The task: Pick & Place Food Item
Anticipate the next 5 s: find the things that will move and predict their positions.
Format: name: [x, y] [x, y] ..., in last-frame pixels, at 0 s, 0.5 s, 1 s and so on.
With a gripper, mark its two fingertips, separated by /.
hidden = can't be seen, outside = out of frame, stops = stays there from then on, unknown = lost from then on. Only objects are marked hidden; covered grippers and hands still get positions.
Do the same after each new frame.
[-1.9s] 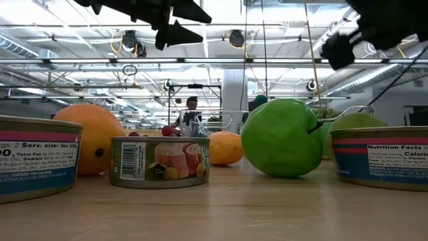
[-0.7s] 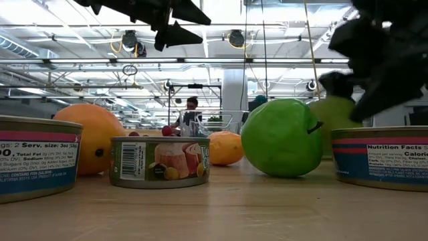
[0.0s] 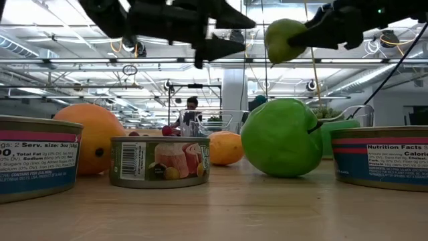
yellow-green pear: [286, 41] [276, 42] [267, 21] [239, 43] [211, 65] [215, 104] [215, 141] stops
robot's left gripper: [249, 45]/[257, 22] [261, 53]/[273, 33] [266, 43]/[276, 21] [248, 44]/[254, 32] [207, 79]/[214, 71] [211, 114]/[219, 108] [197, 125]/[211, 117] [197, 104]/[209, 96] [217, 65]/[226, 54] [224, 94]/[225, 97] [211, 128]/[207, 140]
robot's right gripper: [285, 50]/[285, 44] [274, 43]/[277, 38] [264, 28]/[267, 26] [270, 31]/[276, 28] [278, 32]/[286, 29] [278, 33]/[286, 30] [278, 33]/[286, 30] [279, 39]/[286, 36] [301, 44]/[300, 43] [303, 49]/[302, 50] [304, 48]/[301, 50]

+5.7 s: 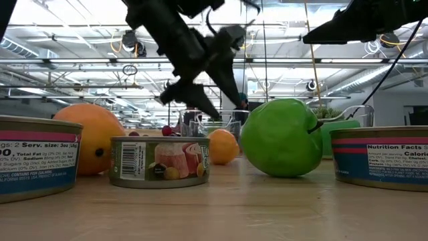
orange oblong toy vegetable: [221, 147] [232, 148] [243, 148] [258, 148] [276, 147] [293, 147] [305, 142] [294, 119] [283, 96] [271, 76] [253, 65]
robot's left gripper: [221, 120]/[240, 106] [219, 136]/[241, 124] [229, 139]/[260, 118] [230, 152]/[263, 132] [240, 144]/[271, 125] [252, 113]/[279, 91] [213, 30]/[234, 12] [201, 45]/[223, 32] [217, 57]/[239, 40] [257, 79]/[281, 58] [260, 79]/[274, 67]
robot's right gripper: [304, 47]/[301, 49] [303, 46]/[301, 49] [297, 69]/[293, 75] [295, 70]/[293, 75] [296, 71]/[293, 75] [296, 82]/[294, 85] [297, 122]/[283, 118] [321, 176]/[302, 166] [273, 102]/[268, 100] [255, 90]/[253, 87] [256, 91]/[254, 87]

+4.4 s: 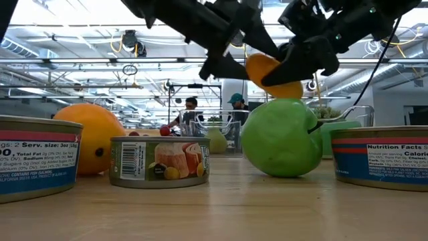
orange oblong toy vegetable: [274, 78] [257, 67] [239, 56] [213, 92] [192, 121] [193, 124] [193, 129] [193, 137] [193, 143] stops
green apple: [282, 138] [282, 138] [282, 138] [282, 138] [282, 138] [282, 138] [282, 138] [282, 138] [280, 138] [272, 137] [263, 136]
robot's left gripper: [258, 76]/[281, 53] [259, 79]/[278, 63] [227, 49]/[238, 42] [190, 83]/[200, 87] [190, 110]/[200, 114] [189, 111]/[203, 116] [188, 113]/[202, 118] [185, 114]/[203, 119] [196, 83]/[213, 82] [206, 60]/[224, 52] [214, 65]/[230, 48]
robot's right gripper: [257, 90]/[254, 87] [256, 90]/[254, 86] [271, 66]/[269, 68] [291, 62]/[287, 68] [296, 66]/[291, 73] [296, 67]/[291, 74] [296, 67]/[291, 75] [301, 64]/[293, 74] [311, 55]/[299, 71] [317, 104]/[290, 106] [297, 123]/[270, 120]

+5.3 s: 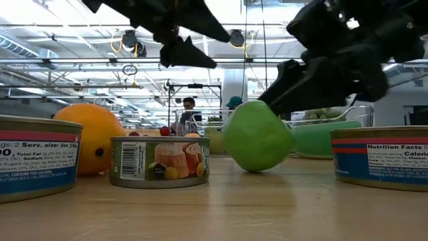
green apple: [258, 136] [268, 136] [292, 138] [295, 138] [284, 137] [283, 138] [265, 138] [252, 138] [254, 138] [253, 137] [239, 134]
blue and pink salmon can: [395, 159] [395, 159] [395, 159] [395, 159] [395, 159] [392, 159] [381, 158] [376, 157] stops
robot's left gripper: [217, 65]/[229, 39] [216, 68]/[227, 42] [215, 69]/[229, 41] [251, 90]/[264, 54] [259, 122]/[272, 89] [262, 114]/[276, 83] [262, 114]/[275, 85] [261, 112]/[274, 84] [249, 96]/[260, 70] stops
robot's right gripper: [264, 121]/[254, 116] [249, 102]/[244, 104] [310, 105]/[288, 110] [327, 133]/[304, 137] [308, 127]/[282, 131] [298, 137]/[268, 136] [282, 144]/[260, 140] [269, 128]/[256, 128] [270, 107]/[248, 114] [267, 134]/[252, 137] [245, 142]/[234, 140]

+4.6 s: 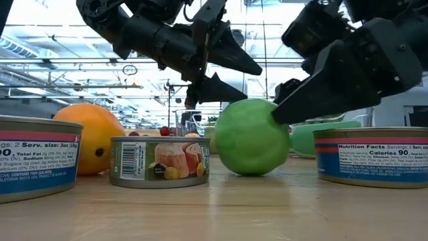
green apple: [253, 137] [242, 132] [262, 110] [301, 46] [311, 30] [320, 13] [324, 8] [325, 8] [326, 9] [326, 9] [319, 6]
robot's left gripper: [248, 96]/[261, 70] [248, 96]/[260, 72] [247, 89]/[260, 60] [256, 66]/[266, 32] [262, 42]/[269, 7] [272, 21]/outside [289, 24]/outside [290, 14]/outside [291, 6]/outside outside outside
robot's right gripper: [261, 139]/[247, 141] [241, 143]/[234, 141] [267, 106]/[257, 109] [320, 29]/[297, 53] [335, 3]/[305, 34] [335, 3]/[305, 34] [338, 0]/[306, 33] outside/[307, 32] [338, 1]/[307, 33] [337, 2]/[305, 35] outside/[303, 34]

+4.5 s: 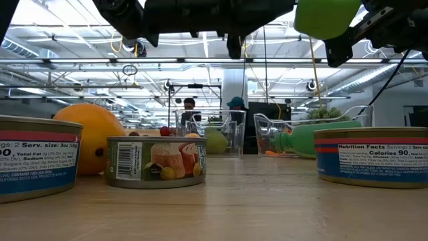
green apple: [326, 9] [319, 6] [311, 3] [303, 0] [288, 0] [272, 0] [257, 0] [240, 10] [221, 57] [220, 104] [222, 134]
robot's left gripper: outside outside outside [277, 8]/outside [277, 4]/outside outside outside outside [212, 55]/[224, 44] [218, 101]/[230, 90] [218, 130]/[232, 122]
robot's right gripper: [337, 2]/[305, 35] outside/[303, 34] outside/[306, 25] outside/[288, 22] outside/[264, 16] outside/[264, 10] outside/[262, 9] outside/[263, 17] [304, 14]/[284, 40] [306, 26]/[286, 49] [306, 26]/[286, 49]

